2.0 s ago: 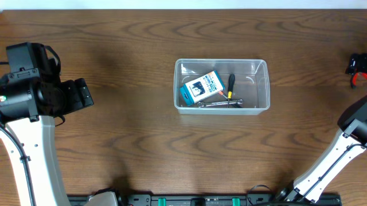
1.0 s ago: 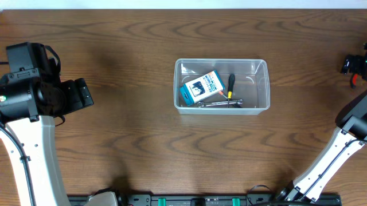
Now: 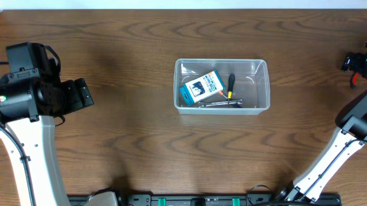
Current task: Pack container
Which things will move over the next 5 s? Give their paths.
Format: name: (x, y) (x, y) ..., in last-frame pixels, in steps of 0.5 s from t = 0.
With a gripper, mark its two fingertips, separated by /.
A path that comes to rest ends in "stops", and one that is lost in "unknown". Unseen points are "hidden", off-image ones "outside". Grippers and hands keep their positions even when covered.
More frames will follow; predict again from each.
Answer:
red-handled pliers: (360, 76) (360, 76) (360, 76) (360, 76) (360, 76) (360, 76) (360, 76) (359, 76) (359, 77) (359, 77) (356, 43)
robot's right gripper: (343, 68)/outside (342, 69)/(366, 78) (341, 71)/(365, 80) (344, 72)/outside (343, 73)/(366, 84) (342, 73)/(366, 83) (347, 73)/(363, 81) (352, 75)/(358, 79) (354, 77)/(356, 78) (352, 78)/(354, 79) (349, 41)/(352, 42)

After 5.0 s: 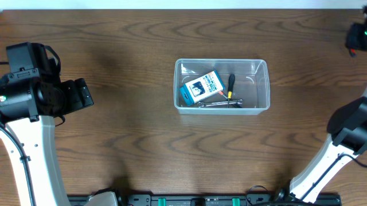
red-handled pliers: (356, 43) (289, 37) (225, 50) (202, 83) (193, 97) stops
robot's right gripper: (349, 41)/(352, 42) (284, 42)/(286, 41) (227, 58)/(229, 56) (219, 75)/(222, 72) (219, 74)/(240, 55) (289, 53)/(331, 45) (308, 96)/(354, 97) (294, 125)/(336, 118) (294, 126)/(336, 121) (299, 118)/(340, 119) (287, 107)/(324, 107)

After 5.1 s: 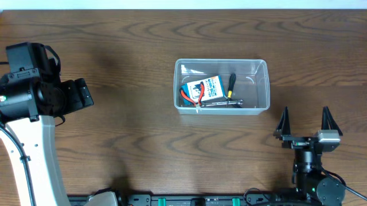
robot's left gripper: (51, 101)/(87, 91) (51, 101)/(87, 91) (51, 101)/(87, 90) (51, 101)/(87, 91) (51, 101)/(87, 91) (51, 101)/(87, 90) (65, 110)/(103, 104) (62, 109)/(101, 103) (85, 116)/(114, 107) (90, 116)/(119, 110) (94, 118)/(124, 115)
robot's right gripper: (286, 106)/(323, 106) (279, 106)/(314, 106) (275, 109)/(308, 110) (271, 114)/(302, 114) stops

